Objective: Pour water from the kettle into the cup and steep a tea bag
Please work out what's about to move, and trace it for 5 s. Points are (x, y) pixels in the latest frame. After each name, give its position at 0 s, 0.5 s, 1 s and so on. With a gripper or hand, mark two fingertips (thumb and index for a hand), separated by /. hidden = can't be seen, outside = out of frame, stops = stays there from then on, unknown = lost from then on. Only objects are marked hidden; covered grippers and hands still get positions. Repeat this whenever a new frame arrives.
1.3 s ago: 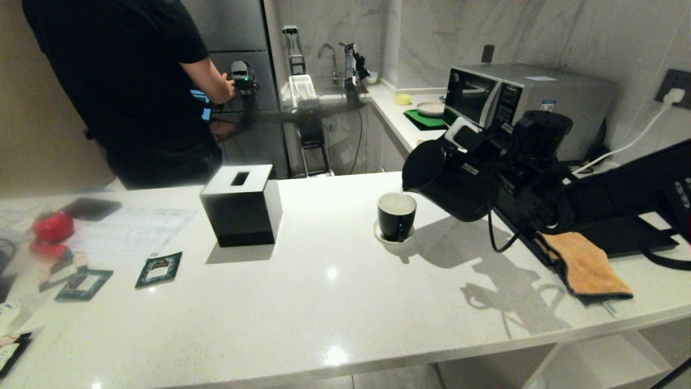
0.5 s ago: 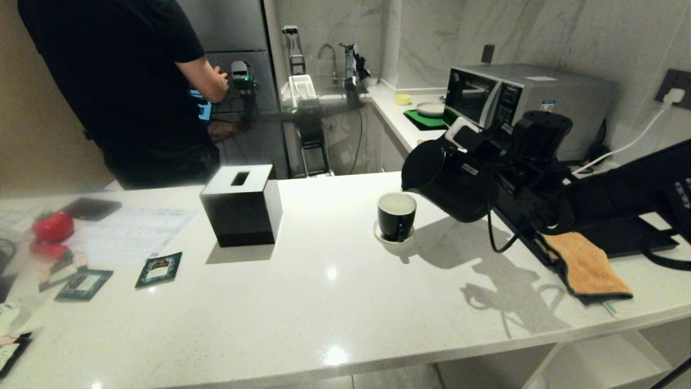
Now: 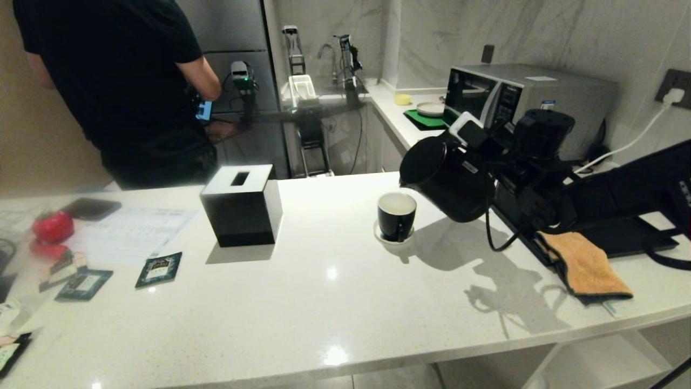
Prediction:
black electric kettle: (451, 176) (456, 174) (462, 172) (469, 169) (504, 167) (538, 165) (581, 165) (635, 169) (668, 177) (667, 180) (666, 183)
person's right hand: (213, 73)/(219, 80) (220, 83)/(227, 90) (228, 93)/(234, 99) (236, 103)/(241, 108) (238, 106)/(243, 111) (240, 106)/(246, 111) (238, 103)/(244, 107) (221, 94)/(225, 102) (207, 80)/(214, 90) (212, 80)/(220, 89) (218, 80)/(226, 89)
robot's right gripper: (468, 128)/(475, 120) (471, 124)/(479, 117) (486, 122)/(495, 116) (503, 123)/(513, 118) (545, 122)/(557, 119) (594, 125)/(608, 123) (641, 134)/(656, 134) outside outside outside outside

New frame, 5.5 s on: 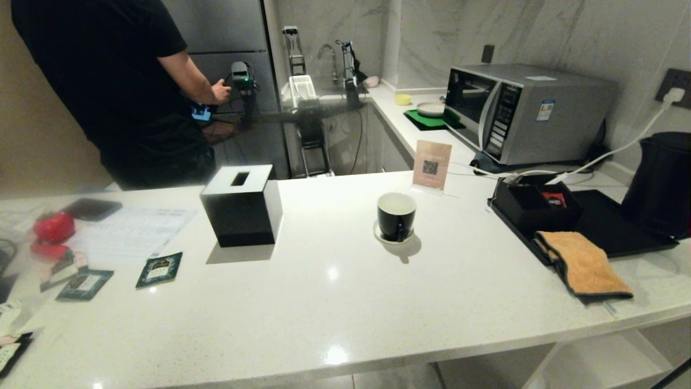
black electric kettle: (665, 186) (657, 189) (648, 191) (641, 193) (638, 194) (635, 194) stops
person's right hand: (222, 80)/(231, 89) (218, 83)/(225, 91) (213, 87)/(219, 92) (210, 91)/(215, 95) (212, 98)/(217, 102) (214, 105)/(220, 109) (217, 107)/(222, 112) (221, 97)/(225, 105) (217, 92)/(222, 100) (213, 87)/(218, 96) (205, 85)/(209, 92)
robot's right gripper: outside outside outside outside outside (687, 185)/outside (683, 186)/outside (671, 182)/outside (666, 182)/outside (668, 189)/outside (677, 203)/outside

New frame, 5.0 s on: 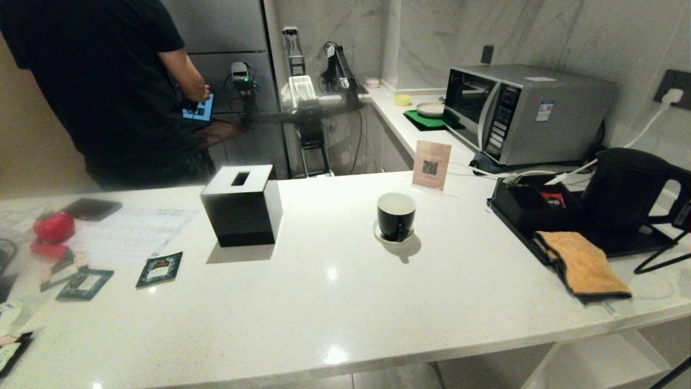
person's right hand: (205, 85)/(209, 92) (206, 79)/(213, 88) (214, 83)/(221, 92) (212, 84)/(219, 93) (211, 89)/(219, 98) (215, 92)/(222, 100) (214, 90)/(221, 99) (209, 86)/(216, 95) (198, 80)/(205, 90) (188, 75)/(195, 85) (182, 78)/(190, 87)
robot's right gripper: (677, 203)/outside outside outside outside (685, 347)/(687, 347) outside outside outside stops

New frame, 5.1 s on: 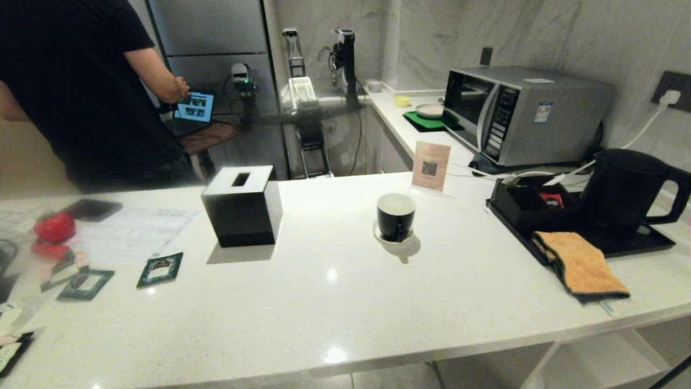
person's right hand: (181, 79)/(189, 88) (177, 103)/(182, 111) (176, 112)/(182, 120) (176, 109)/(184, 116) (177, 106)/(185, 112) (176, 104)/(185, 109) stops
robot's right gripper: outside outside outside outside outside (662, 160)/(664, 161) (602, 149)/(603, 149) (564, 164)/(565, 164) (536, 162)/(539, 162) (511, 168)/(538, 171) (503, 167)/(540, 172)

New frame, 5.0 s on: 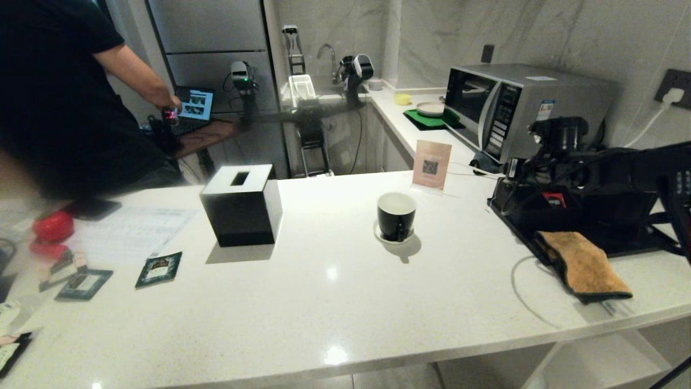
tea bag on a string: hidden hidden hidden hidden hidden hidden (503, 189) (505, 186) (511, 180) (506, 173) (501, 167)
person's right hand: (171, 103)/(180, 107) (199, 109)/(209, 115) (210, 137)/(217, 145) (213, 155)/(221, 160) (212, 170)/(221, 172) (206, 178)/(214, 181) (203, 174)/(213, 177) (174, 183)/(186, 185) (161, 184)/(176, 186) (158, 184)/(172, 185) (154, 184)/(168, 185)
robot's right gripper: (503, 167)/(540, 172) (499, 169)/(538, 173) (496, 175)/(536, 179) (502, 174)/(530, 177) (516, 174)/(517, 174) (520, 167)/(521, 167) (528, 157)/(529, 157) (536, 151)/(537, 152) (553, 137)/(555, 137) (566, 127)/(568, 127) (544, 112)/(546, 113)

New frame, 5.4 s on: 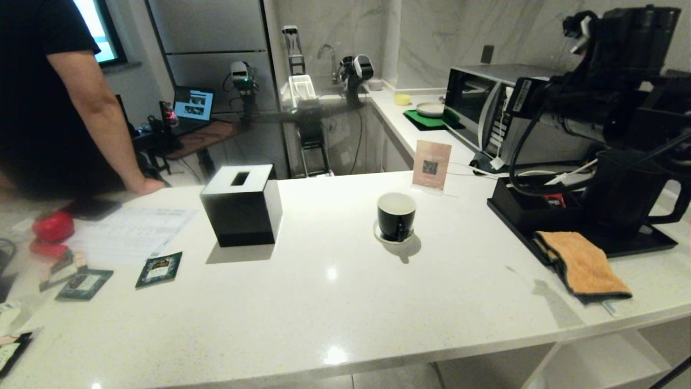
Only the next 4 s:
tea bag on a string: (497, 162) (454, 164) (415, 166) (406, 167) (404, 172) (405, 176) (396, 177) (398, 181) (405, 178)
person's right hand: (151, 184)/(165, 185) (155, 184)/(169, 186) (155, 181)/(169, 185) (132, 162)/(153, 169) (96, 146)/(132, 153) (90, 146)/(139, 159) (93, 147)/(144, 163) stops
robot's left gripper: outside outside outside outside outside outside outside outside (49, 350)/(50, 351)
robot's right gripper: (519, 96)/(521, 96) (480, 83)/(482, 83) (443, 85)/(445, 85) (420, 83)/(422, 83) (422, 87)/(424, 87) stops

